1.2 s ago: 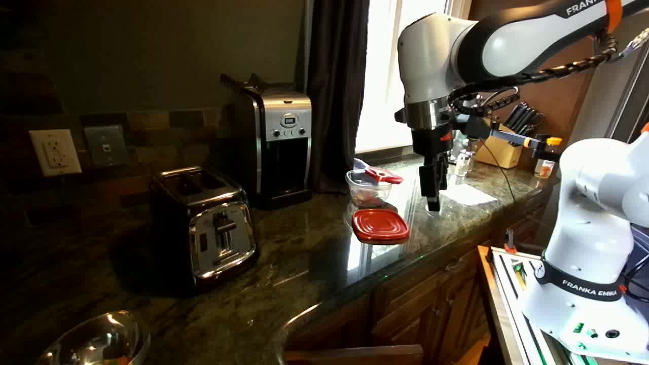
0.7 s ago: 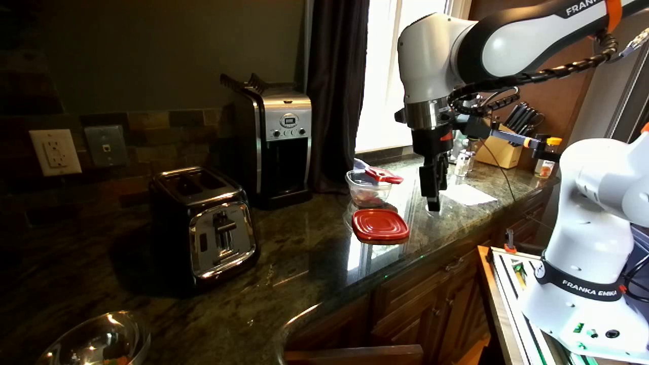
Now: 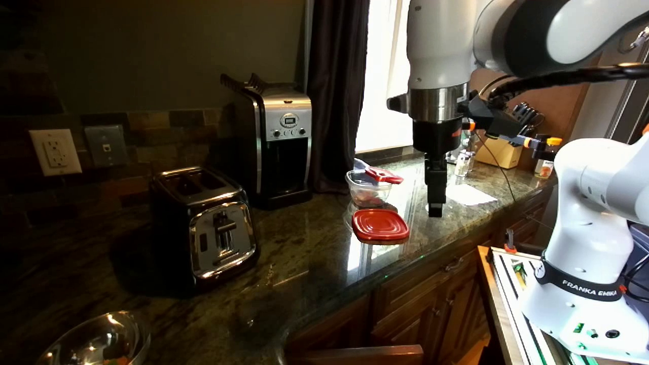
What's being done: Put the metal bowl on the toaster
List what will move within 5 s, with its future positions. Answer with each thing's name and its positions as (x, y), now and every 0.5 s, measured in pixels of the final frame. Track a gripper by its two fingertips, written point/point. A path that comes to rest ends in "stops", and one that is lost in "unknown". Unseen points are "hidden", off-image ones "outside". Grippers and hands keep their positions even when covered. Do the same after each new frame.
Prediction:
gripper: (432, 188)/(434, 214) (418, 186)/(433, 218) (416, 188)/(431, 220) (344, 189)/(364, 221) (253, 267)/(283, 338) (218, 279)/(234, 356) (145, 331)/outside (117, 339)/outside (108, 336)/outside (100, 361)/outside outside

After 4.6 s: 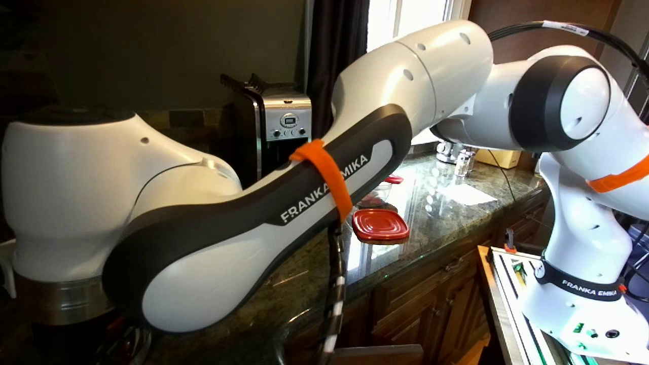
metal bowl: (94, 350) (90, 353) (69, 345) (47, 243) (111, 200) (170, 161) (197, 150) (196, 167) (189, 171) stops
gripper: outside outside outside (7, 253)/(4, 256) (115, 163)/(113, 165) (132, 166)/(129, 167) (173, 157)/(171, 159) (175, 177)/(174, 178) (174, 152)/(150, 165) (159, 109)/(100, 122) (155, 99)/(90, 106)

